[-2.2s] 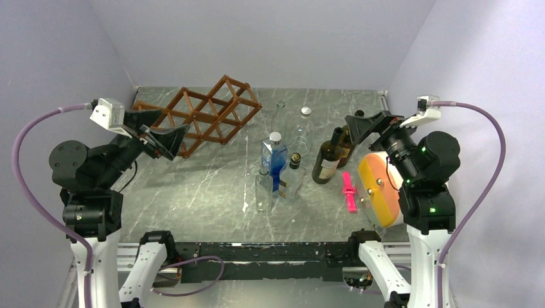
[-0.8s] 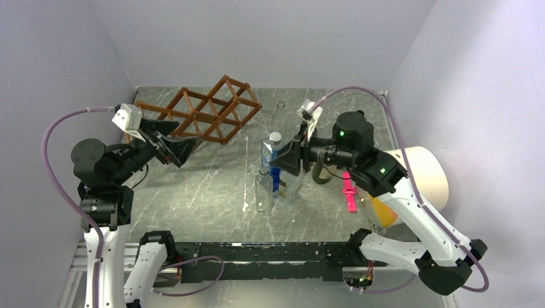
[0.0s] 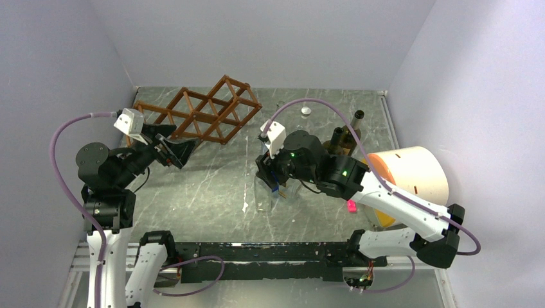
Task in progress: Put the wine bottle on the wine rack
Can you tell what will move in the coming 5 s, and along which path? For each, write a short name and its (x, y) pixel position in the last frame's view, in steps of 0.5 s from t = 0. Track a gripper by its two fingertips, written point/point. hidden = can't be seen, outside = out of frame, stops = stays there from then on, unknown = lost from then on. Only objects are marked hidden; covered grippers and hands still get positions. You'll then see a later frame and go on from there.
clear empty glass bottle: (264, 191) (264, 191) (264, 191) (264, 190) (260, 184) (252, 173) (238, 165) (232, 161) (227, 149) (217, 137) (213, 146)
robot's left gripper: (176, 126)/(197, 137) (177, 125)/(198, 136) (177, 125)/(198, 136) (179, 128)/(200, 140) (212, 138)/(226, 158) (227, 154)/(233, 179) (240, 157)/(237, 183) (242, 163)/(239, 181) (238, 146)/(239, 164) (221, 122)/(228, 139) (218, 134)/(223, 149)
robot's right gripper: (257, 173)/(267, 161) (257, 174)/(270, 159) (257, 181)/(267, 168) (255, 176)/(261, 169) (254, 166)/(260, 159) (252, 146)/(259, 140) (238, 138)/(245, 132) (231, 138)/(237, 132) (240, 143)/(258, 125) (255, 138)/(276, 123) (229, 149)/(250, 134)

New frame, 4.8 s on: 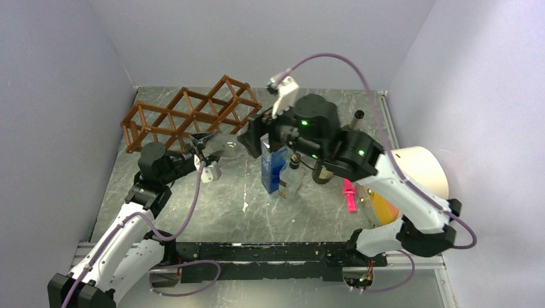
clear empty glass bottle: (212, 144) (215, 150) (213, 151) (213, 151) (213, 152) (224, 136) (226, 124) (220, 141) (211, 167) (199, 164) (193, 160)
robot's left gripper: (218, 133)/(224, 148) (216, 134)/(221, 149) (215, 138)/(219, 152) (214, 138)/(218, 152) (214, 140)/(218, 156) (211, 131)/(219, 153) (169, 94)/(198, 110) (124, 93)/(157, 89) stops
robot's right gripper: (239, 137)/(261, 122) (223, 158)/(243, 143) (219, 159)/(236, 147) (220, 163)/(235, 152) (221, 165)/(234, 156) (232, 143)/(246, 135) (232, 140)/(247, 132) (219, 160)/(232, 150) (209, 179)/(222, 170) (198, 179)/(211, 173) (191, 173)/(205, 168)

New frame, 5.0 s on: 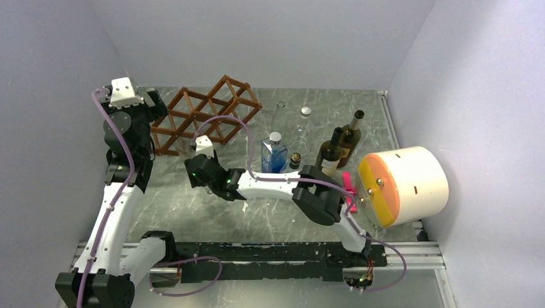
clear empty glass bottle: (192, 160) (189, 154) (185, 146) (182, 141) stops
robot's left gripper: (125, 96)/(156, 90) (127, 98)/(157, 92) (127, 99)/(157, 93) (128, 99)/(158, 94) (128, 99)/(158, 94) (128, 99)/(158, 94) (123, 99)/(154, 93) (125, 97)/(157, 93) (185, 99)/(207, 117) (198, 105)/(216, 127) (199, 105)/(217, 127)
robot's right gripper: (191, 174)/(205, 168) (185, 168)/(199, 164) (180, 159)/(193, 155) (179, 153)/(192, 151) (174, 152)/(192, 150) (174, 153)/(195, 149) (175, 144)/(196, 139) (211, 115)/(236, 105) (260, 124)/(287, 113) (264, 147)/(287, 133) (263, 154)/(281, 141)

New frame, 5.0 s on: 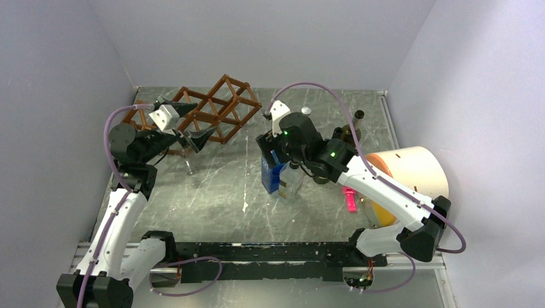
blue square bottle: (273, 165) (272, 164) (258, 154) (246, 142) (237, 131) (235, 129) (228, 135) (222, 133) (220, 134) (218, 136) (214, 141)
robot's left gripper: (199, 105)/(217, 127) (202, 110)/(219, 133) (215, 117)/(228, 142) (225, 119)/(237, 142) (235, 125)/(245, 149) (235, 125)/(243, 141) (227, 130)/(236, 147) (215, 122)/(224, 139) (219, 123)/(222, 139) (218, 126)/(221, 141) (215, 132)/(217, 146)
robot's right gripper: (263, 153)/(282, 140) (264, 153)/(278, 142) (253, 142)/(268, 132) (243, 121)/(259, 114) (239, 111)/(255, 105) (238, 111)/(254, 105) (249, 123)/(270, 111) (255, 118)/(277, 102) (239, 140)/(259, 121) (234, 156)/(250, 136) (231, 163)/(245, 144)

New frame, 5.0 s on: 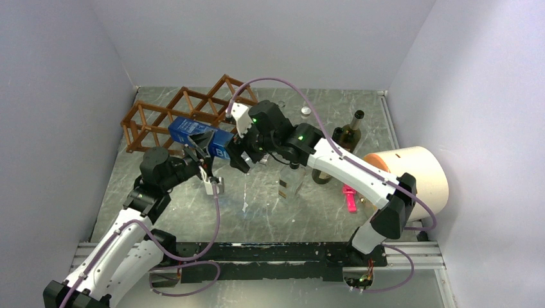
blue square bottle: (214, 141) (214, 142) (220, 140) (234, 129) (233, 141) (236, 153) (235, 151) (234, 145) (230, 141) (220, 132) (216, 125)
robot's left gripper: (214, 132)/(216, 146) (214, 134)/(216, 148) (213, 126)/(218, 146) (197, 111)/(216, 133) (151, 85)/(185, 88) (153, 88)/(185, 90) stops
robot's right gripper: (231, 165)/(245, 146) (232, 163)/(243, 149) (242, 158)/(256, 147) (249, 155)/(264, 144) (246, 168)/(259, 157) (247, 175)/(260, 164) (247, 168)/(260, 158) (243, 164)/(256, 154) (236, 160)/(249, 150) (228, 154)/(241, 146) (224, 148)/(237, 140)

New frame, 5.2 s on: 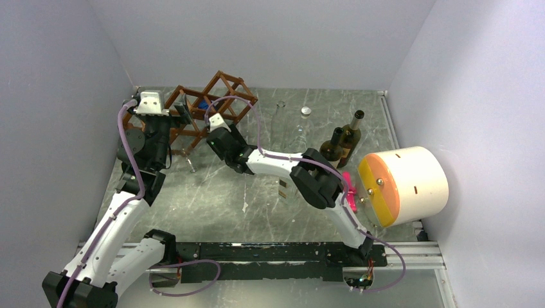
robot's left gripper: (152, 92)/(183, 93) (152, 92)/(183, 93) (151, 92)/(183, 93) (152, 92)/(183, 93) (154, 92)/(185, 94) (154, 92)/(186, 94) (154, 92)/(185, 94) (188, 93)/(213, 106) (225, 109)/(241, 132) (232, 112)/(247, 135) (259, 140)/(267, 165)
robot's right gripper: (223, 146)/(235, 138) (216, 140)/(233, 130) (211, 130)/(231, 119) (227, 154)/(244, 144) (233, 159)/(240, 155) (228, 155)/(239, 149) (222, 138)/(240, 130) (274, 127)/(295, 123) (286, 158)/(305, 152) (291, 160)/(298, 157) (287, 146)/(295, 142)

